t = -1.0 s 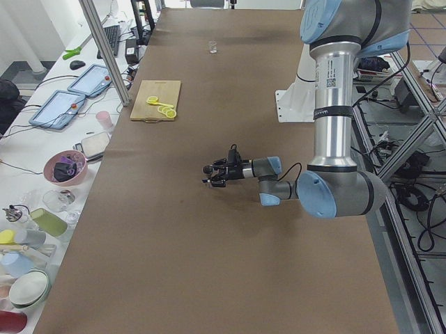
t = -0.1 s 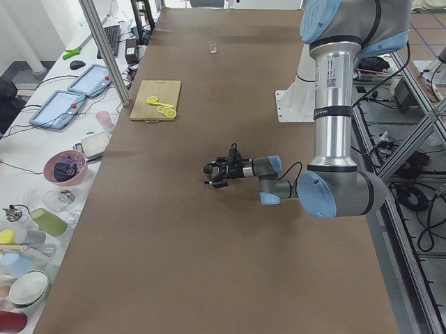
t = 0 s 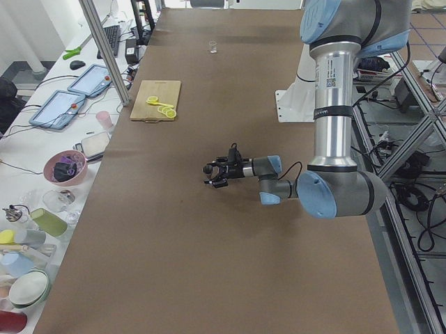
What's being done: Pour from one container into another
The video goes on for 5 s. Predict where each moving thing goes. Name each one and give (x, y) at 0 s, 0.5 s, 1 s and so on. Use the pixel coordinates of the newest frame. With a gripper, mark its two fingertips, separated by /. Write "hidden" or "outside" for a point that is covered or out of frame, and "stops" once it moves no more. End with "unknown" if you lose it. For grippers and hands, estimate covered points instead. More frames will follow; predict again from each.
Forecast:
robot's left gripper: (204, 181)/(207, 167) (205, 179)/(208, 164) (207, 176)/(210, 161) (206, 163)/(212, 149) (199, 154)/(206, 141) (183, 147)/(192, 135) (177, 155)/(185, 139) (162, 180)/(173, 163) (150, 220)/(165, 200) (179, 243)/(189, 218) (192, 250)/(198, 223)

